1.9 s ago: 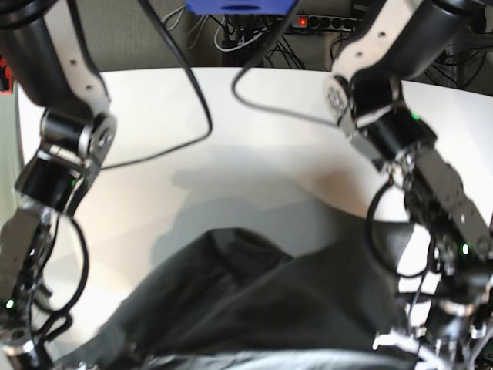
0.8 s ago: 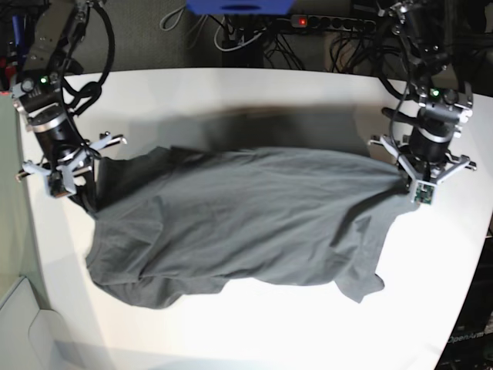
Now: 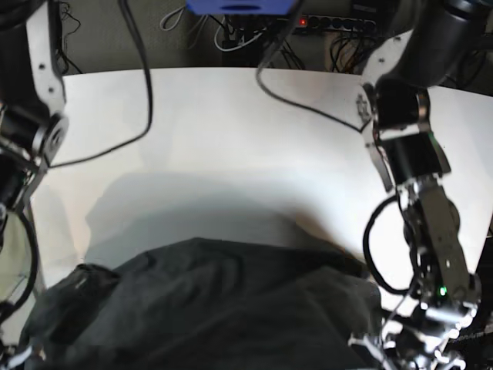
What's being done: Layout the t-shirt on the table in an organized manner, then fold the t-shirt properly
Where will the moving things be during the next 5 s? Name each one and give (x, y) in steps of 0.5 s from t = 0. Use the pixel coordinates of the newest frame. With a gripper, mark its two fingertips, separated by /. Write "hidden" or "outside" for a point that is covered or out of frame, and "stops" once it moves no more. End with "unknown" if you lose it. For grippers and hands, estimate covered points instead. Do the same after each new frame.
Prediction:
dark grey t-shirt: (210, 312) (192, 343) (216, 299) (242, 255) (249, 232) (254, 215) (259, 207) (259, 207) (259, 207) (261, 206) (273, 201)
robot's left gripper: outside outside (410, 305)/(407, 305) (418, 204)/(416, 203) (414, 162)/(412, 161) (431, 147)/(415, 137) (432, 213)/(398, 190) (351, 248)/(325, 228) (352, 243)/(343, 238) (372, 228)/(372, 228) (411, 195)/(410, 195)
robot's right gripper: outside outside (67, 327)/(65, 328) (90, 210)/(88, 211) (85, 146)/(83, 147) (93, 131)/(77, 135) (87, 161)/(60, 168) (99, 184)/(86, 193) (113, 242)/(101, 250) (124, 237)/(117, 242) (144, 243)/(137, 249)

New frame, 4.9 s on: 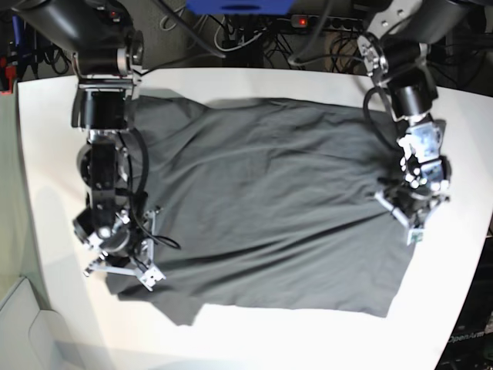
dark grey t-shirt: (270, 203) (288, 192) (287, 189) (286, 185) (285, 182) (282, 184) (279, 185) (276, 187) (274, 188) (270, 195) (248, 203)
robot's left gripper: (397, 205)/(397, 205) (422, 186)/(422, 186) (415, 200)/(414, 200) (409, 195)/(409, 195) (431, 211)/(431, 211) (415, 216)/(415, 216) (387, 229)/(387, 229) (378, 257)/(378, 257) (425, 182)/(425, 182) (431, 146)/(431, 146) (431, 141)/(431, 141)
robot's right gripper: (142, 248)/(135, 254) (168, 237)/(161, 242) (155, 196)/(148, 202) (153, 186)/(147, 193) (155, 240)/(149, 246) (171, 242)/(170, 243) (150, 250)/(149, 251) (113, 284)/(111, 284) (158, 220)/(157, 221) (164, 243)/(163, 243) (122, 291)/(121, 291)

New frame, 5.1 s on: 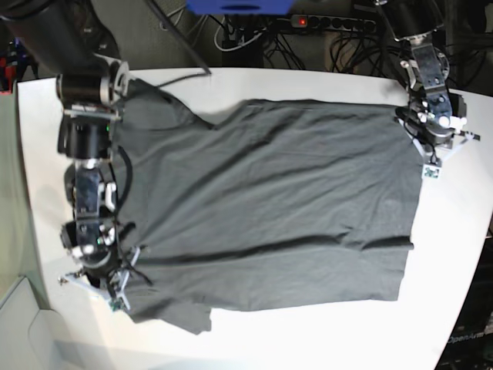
dark grey t-shirt: (243, 204) (243, 204) (243, 204) (243, 204) (243, 204) (243, 204) (243, 204) (246, 203) (251, 200) stops
robot's left gripper: (431, 141)/(431, 141) (433, 144)/(433, 144) (430, 153)/(430, 153) (430, 154)/(430, 154) (438, 158)/(438, 158) (448, 167)/(448, 166) (412, 125)/(411, 125) (421, 117)/(421, 117) (425, 115)/(425, 114) stops
robot's right gripper: (119, 283)/(118, 284) (71, 200)/(70, 200) (99, 117)/(98, 118) (91, 99)/(75, 104) (91, 88)/(70, 95) (90, 95)/(70, 101) (90, 98)/(70, 104) (97, 103)/(77, 109) (140, 99)/(117, 107) (137, 89)/(115, 97) (109, 94)/(86, 101)

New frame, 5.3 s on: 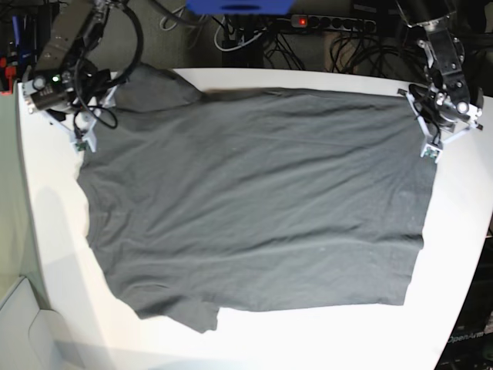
robot's left gripper: (428, 115)/(428, 115) (436, 127)/(436, 127) (462, 118)/(462, 118) (482, 111)/(447, 105) (476, 102)/(441, 106) (453, 103)/(419, 108) (438, 115)/(418, 117) (426, 117)/(424, 117) stops
robot's right gripper: (108, 101)/(84, 107) (100, 112)/(72, 119) (59, 106)/(32, 109) (53, 157)/(27, 160) (66, 158)/(36, 161) (79, 132)/(48, 136) (80, 119)/(50, 124) (90, 102)/(58, 105) (96, 107)/(65, 108) (106, 109)/(75, 109) (119, 103)/(90, 103)

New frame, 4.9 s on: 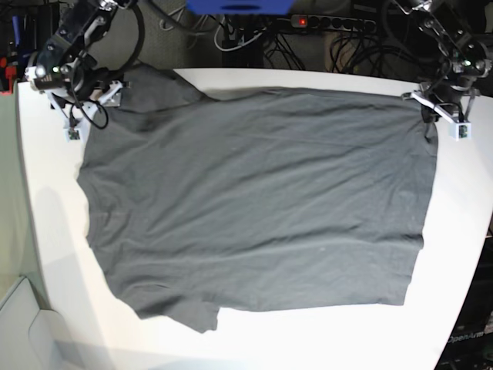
dark grey t-shirt: (252, 197) (251, 198) (250, 200) (248, 211) (247, 223) (246, 229) (246, 233) (246, 235) (246, 237) stops
robot's left gripper: (427, 116)/(425, 116) (427, 116)/(425, 116) (432, 128)/(430, 128) (442, 154)/(440, 154) (437, 177)/(435, 177) (427, 202)/(425, 202) (421, 212)/(419, 212) (427, 204)/(426, 205) (436, 212)/(434, 212) (435, 211)/(434, 212) (446, 203)/(410, 211)
robot's right gripper: (118, 102)/(89, 102) (111, 105)/(100, 105) (95, 125)/(92, 125) (91, 145)/(89, 145) (99, 179)/(97, 179) (101, 203)/(99, 203) (109, 221)/(107, 221) (109, 223)/(107, 223) (116, 241)/(114, 241) (116, 242)/(114, 243) (124, 239)/(107, 241)

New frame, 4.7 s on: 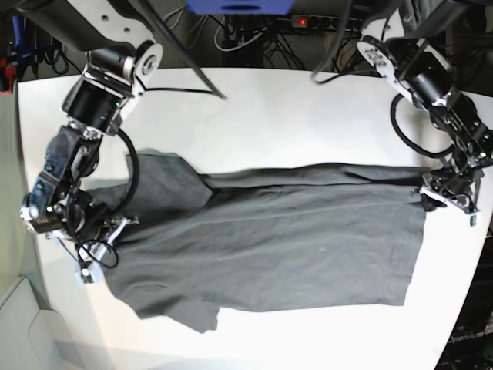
robot's left gripper: (435, 205)/(423, 208) (445, 195)/(408, 204) (444, 195)/(407, 203) (444, 191)/(407, 199) (444, 191)/(407, 199) (445, 186)/(408, 194) stops
robot's right gripper: (116, 241)/(114, 242) (131, 225)/(100, 229) (139, 175)/(106, 181) (157, 168)/(126, 172) (140, 171)/(139, 171) (146, 262)/(145, 262) (166, 270)/(164, 270) (148, 242)/(124, 243) (122, 233)/(98, 234) (115, 221)/(92, 223) (106, 212)/(104, 212)

